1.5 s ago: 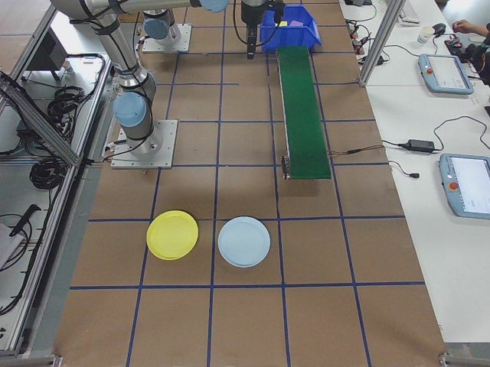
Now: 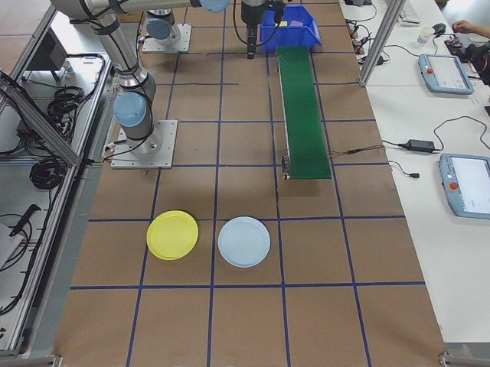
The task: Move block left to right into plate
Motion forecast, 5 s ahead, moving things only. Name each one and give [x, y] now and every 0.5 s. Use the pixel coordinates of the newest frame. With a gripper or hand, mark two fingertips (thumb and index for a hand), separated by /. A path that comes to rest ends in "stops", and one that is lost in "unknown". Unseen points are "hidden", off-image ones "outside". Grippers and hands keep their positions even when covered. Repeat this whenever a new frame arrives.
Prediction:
yellow block: [283, 24] [283, 24] [283, 24] [283, 24] hidden hidden hidden [286, 21] [290, 16] [293, 12] [295, 19]
robot's left gripper: outside/[291, 1] outside/[296, 10] [294, 9]/[293, 18] [289, 14]/[288, 23] [287, 15]/[286, 24] [285, 21]/[284, 29] [282, 27]/[281, 33] [286, 19]/[285, 25] outside outside/[291, 5] [297, 16]/[297, 21]

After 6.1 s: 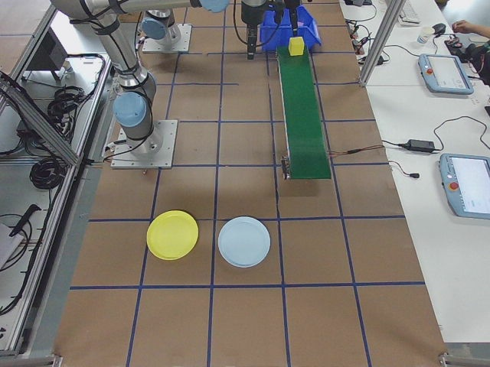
yellow block: [296, 46] [297, 50] [298, 54] hidden hidden hidden hidden hidden hidden [302, 91] [303, 95]
robot's left gripper: [296, 27]/[297, 35] [298, 16]/[299, 24] outside/[302, 9] outside/[302, 5] outside/[301, 9] [305, 11]/[298, 20] [302, 16]/[295, 25] [300, 21]/[292, 29] [301, 23]/[294, 31] [301, 23]/[294, 31] [299, 27]/[295, 32]
robot's right gripper: [251, 43]/[251, 59] [251, 43]/[251, 59] [252, 45]/[252, 61] [260, 55]/[259, 74] [284, 78]/[283, 98] [299, 94]/[299, 114] [304, 109]/[303, 129] [308, 114]/[308, 134] [310, 109]/[311, 130] stops

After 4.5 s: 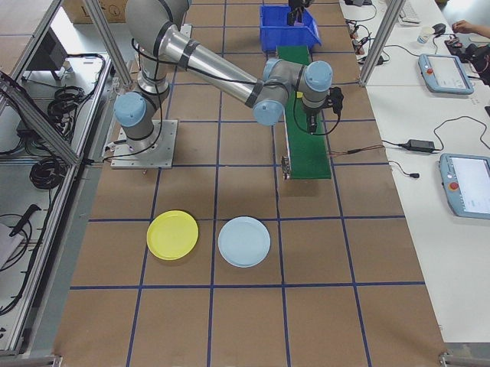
yellow block: [302, 91] [303, 95] [303, 100] [303, 104] [304, 110] [305, 114] [306, 119] [308, 125] [309, 130] [310, 136] [312, 142]
purple block: [296, 25] [298, 16] [300, 7] [301, 4] [298, 14] [295, 28] [295, 37] [297, 44] [298, 50] [299, 55] [300, 59]
human hand: [455, 31]/[452, 28] [455, 31]/[452, 28] [455, 31]/[452, 28] [455, 31]/[452, 28] [455, 31]/[452, 28] [455, 31]/[452, 28] [455, 31]/[452, 28] [455, 31]/[452, 28] [455, 31]/[452, 28] [465, 19]/[462, 22] outside
robot's left gripper: [301, 24]/[294, 31] [299, 27]/[295, 32] [306, 5]/[302, 11] outside [300, 9]/[298, 14] [296, 27]/[293, 31] [298, 35]/[295, 39] [301, 34]/[296, 43] [301, 26]/[297, 35] [291, 2]/[286, 11] outside
robot's right gripper: [309, 108]/[311, 129] [309, 109]/[311, 130] [308, 109]/[309, 130] [308, 110]/[309, 130] [308, 110]/[309, 131] [315, 108]/[317, 129] [313, 107]/[315, 128] [310, 109]/[312, 130] [309, 113]/[311, 134] [308, 123]/[310, 144] [308, 127]/[310, 147]

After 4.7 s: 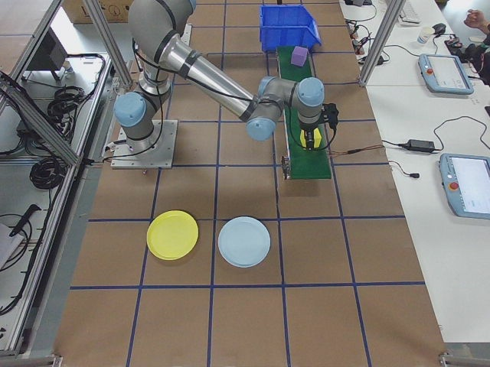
yellow block: [311, 138] [312, 144] [314, 151] [305, 167] [269, 195] [214, 213] [190, 222] [173, 230] stops
purple block: [299, 56] [300, 60] [301, 65] [301, 69] [302, 74] [303, 78] [303, 83] [304, 88] [305, 93] [306, 98] [307, 104]
human hand: [469, 14]/[465, 20] outside outside outside outside outside outside [474, 20]/[471, 24] [463, 30]/[460, 30] [458, 34]/[455, 32] [458, 34]/[455, 32]
robot's left gripper: outside/[281, 4] outside outside outside stops
robot's right gripper: [308, 126]/[310, 146] [309, 130]/[310, 148] [313, 146]/[313, 151] [312, 162]/[312, 168] [269, 195]/[269, 202] [206, 208]/[204, 214] [175, 211]/[168, 233] [179, 211]/[172, 236] [198, 204]/[192, 229] [252, 160]/[249, 183] [282, 129]/[279, 150]

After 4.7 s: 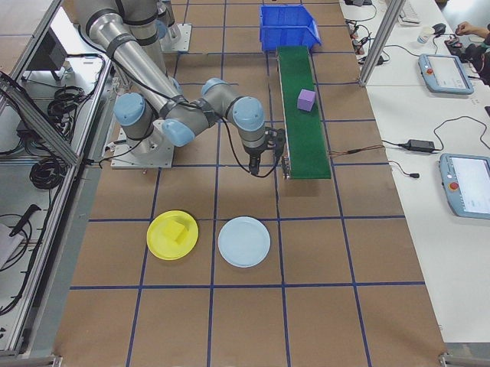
purple block: [306, 100] [307, 106] [308, 113] [308, 119] [309, 125] [310, 132] [293, 155] [270, 182] [247, 210] [245, 228] [247, 238]
robot's right gripper: [261, 147]/[258, 170] [292, 122]/[287, 143] [310, 107]/[303, 128] [319, 106]/[311, 125] [318, 112]/[311, 131] [315, 130]/[312, 139] [313, 138]/[312, 146] [287, 164]/[287, 173] [250, 205]/[250, 214] [245, 223]/[245, 247] [246, 218]/[246, 242]

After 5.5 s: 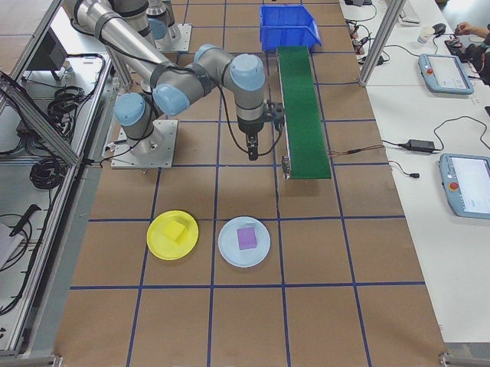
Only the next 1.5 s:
robot's right gripper: [252, 140]/[254, 162] [257, 83]/[259, 103] [253, 48]/[256, 65] [255, 41]/[259, 58]

